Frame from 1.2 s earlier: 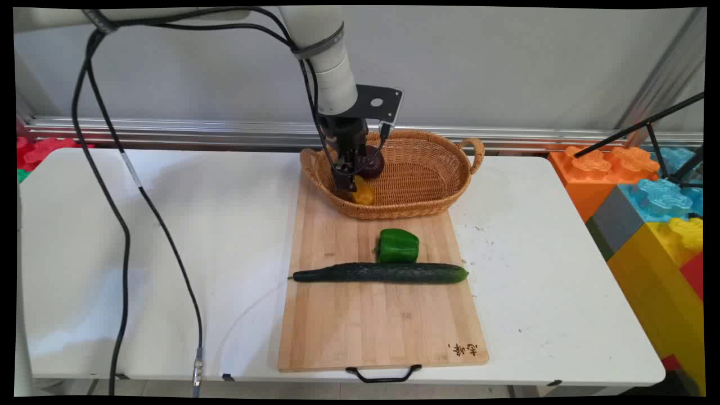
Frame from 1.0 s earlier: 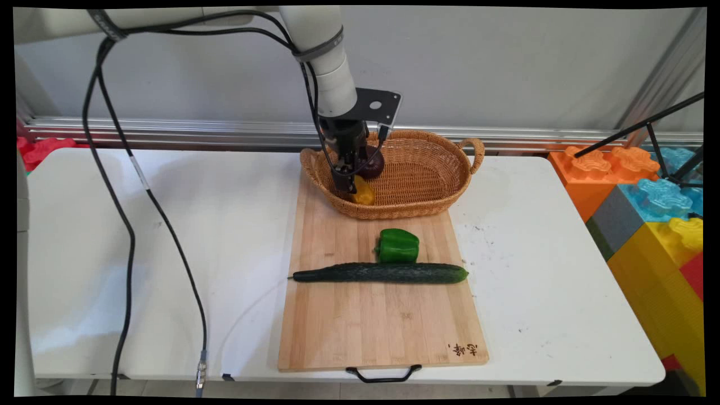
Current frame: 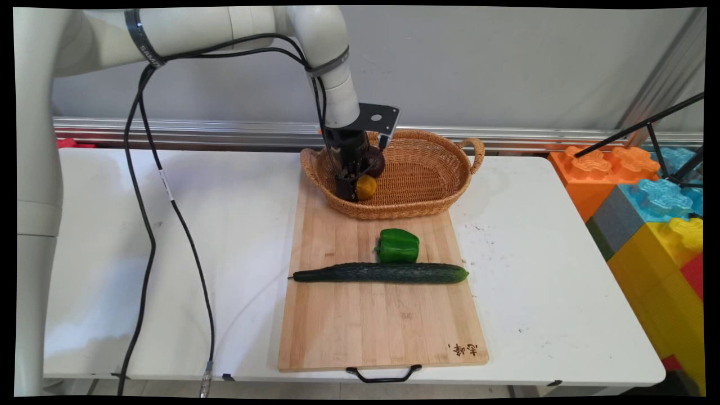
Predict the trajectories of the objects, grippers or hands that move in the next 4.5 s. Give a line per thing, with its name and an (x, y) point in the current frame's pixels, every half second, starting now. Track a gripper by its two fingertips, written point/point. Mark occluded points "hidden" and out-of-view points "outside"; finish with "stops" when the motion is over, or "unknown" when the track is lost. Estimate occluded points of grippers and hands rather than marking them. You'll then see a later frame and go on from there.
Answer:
yellow potato: (358, 187) (357, 186) (356, 184) (356, 184) (361, 181) (381, 168) (400, 172) (384, 216) (344, 276) (332, 301)
black robot gripper: (348, 201)/(359, 179) (359, 200)/(363, 179) (358, 198)/(361, 178) (354, 198)/(358, 178) (358, 194)/(363, 174) (383, 181)/(383, 161) (411, 183)/(404, 164) (399, 230)/(389, 207) (353, 294)/(345, 267) (338, 323)/(331, 294)

